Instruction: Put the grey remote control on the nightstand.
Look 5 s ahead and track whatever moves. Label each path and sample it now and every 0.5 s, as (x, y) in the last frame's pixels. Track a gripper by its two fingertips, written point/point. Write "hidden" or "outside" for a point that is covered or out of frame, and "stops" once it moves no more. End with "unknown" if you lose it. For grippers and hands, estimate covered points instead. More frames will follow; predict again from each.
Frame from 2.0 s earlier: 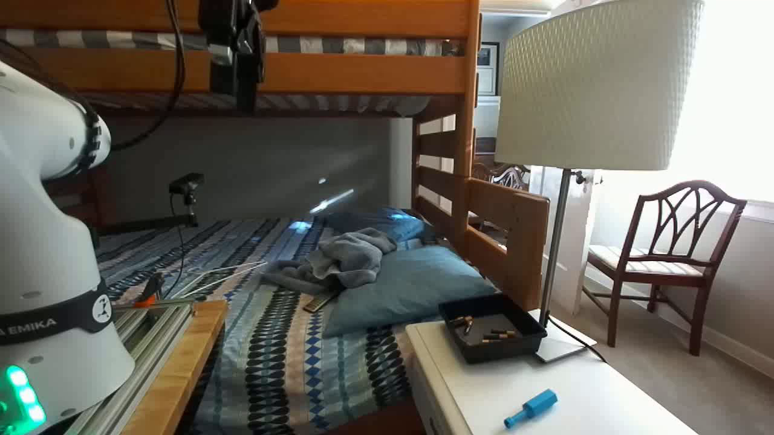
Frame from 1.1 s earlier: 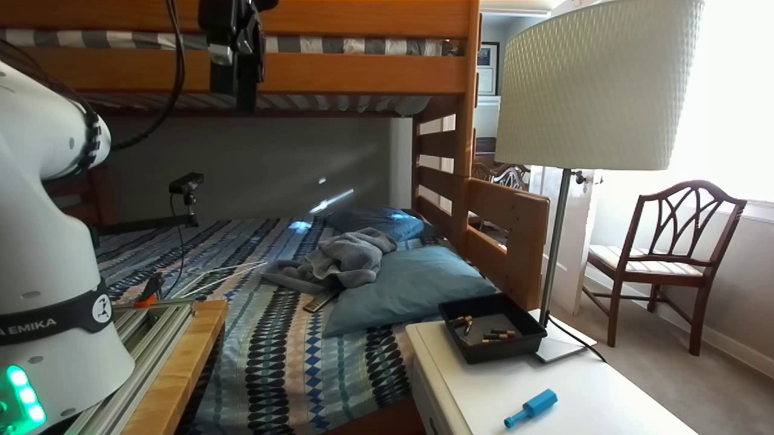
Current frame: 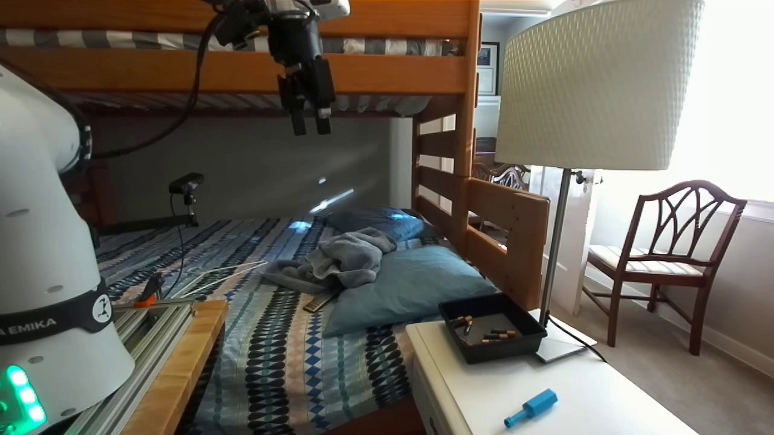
gripper: (327, 134)/(305, 135) (317, 172)/(286, 166) (312, 186)/(279, 179) (313, 192)/(280, 185) (322, 226)/(289, 220) (315, 248)/(285, 241) (308, 260)/(279, 251) (291, 253)/(264, 242) (292, 258)/(264, 246) (280, 298)/(255, 280) (301, 298)/(276, 284)

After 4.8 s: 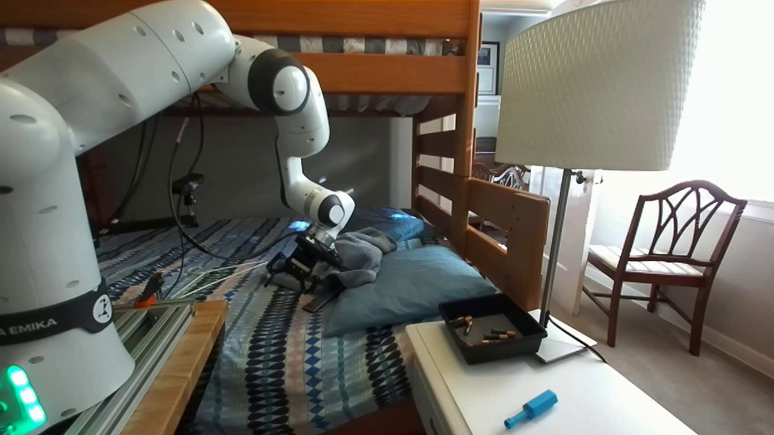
gripper: (294, 302)/(268, 287) (307, 294)/(283, 281) (315, 298)/(294, 286) (320, 297)/(300, 289) (331, 294)/(316, 285) (329, 301)/(318, 290) (333, 306)/(319, 298) (338, 304)/(320, 299) (335, 299)/(312, 296) stops

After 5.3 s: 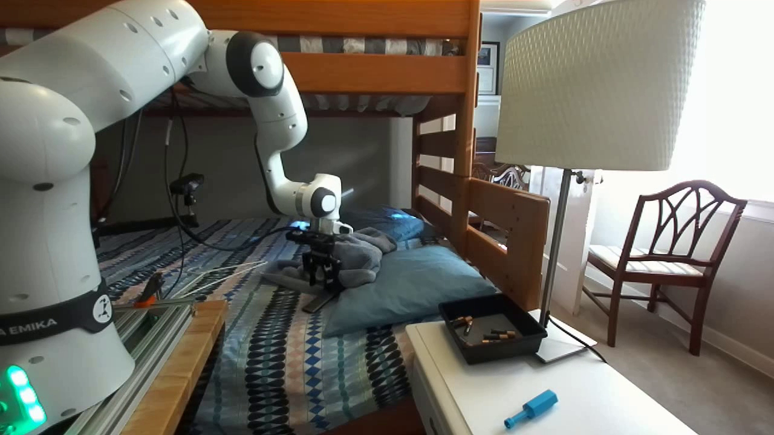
gripper: (328, 288)/(314, 284) (317, 282)/(307, 275) (322, 286)/(311, 275) (334, 293)/(322, 282) (333, 297)/(318, 287) (337, 305)/(316, 300) (340, 304)/(318, 300) (341, 304)/(319, 300) (339, 305)/(320, 301) (333, 307)/(325, 304) (327, 305)/(327, 305)

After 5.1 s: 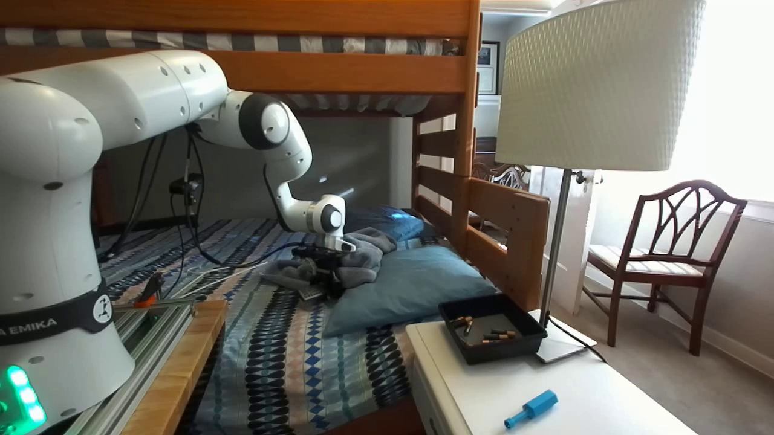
grey remote control: (324, 288) (317, 283) (311, 278) (308, 274) (313, 275) (322, 279) (339, 282) (367, 282) (395, 282) (410, 283) (428, 287)
gripper: (325, 305)/(325, 305) (318, 303)/(318, 303) (307, 296)/(307, 296) (306, 294)/(306, 294) (306, 293)/(306, 293) (309, 296)/(309, 296) (335, 312)/(335, 312) (364, 320)/(364, 320) (403, 311)/(403, 311) (410, 315)/(410, 315) (423, 316)/(423, 316)

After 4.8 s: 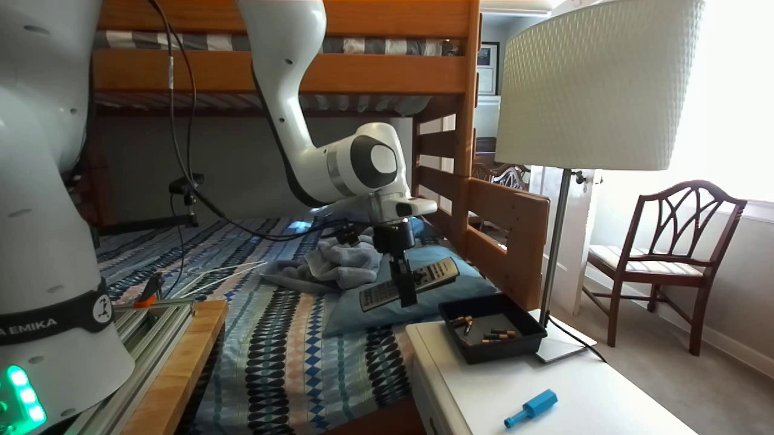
grey remote control: (410, 284) (454, 292) (480, 315) (512, 343) (557, 378) (602, 414) (638, 431) (636, 422) (621, 426) (588, 431) hidden
gripper: (410, 314)/(410, 314) (454, 326)/(454, 326) (490, 363)/(490, 363) (494, 374)/(494, 374) (485, 385)/(485, 385) outside outside outside outside outside outside

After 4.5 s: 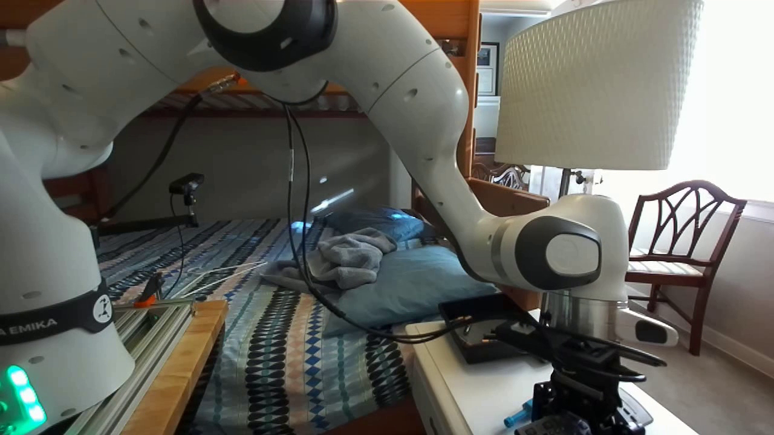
grey remote control: (585, 431) hidden hidden hidden hidden hidden (622, 434) stops
gripper: outside outside outside outside outside outside outside/(601, 429) outside/(631, 408) outside/(681, 423) outside outside

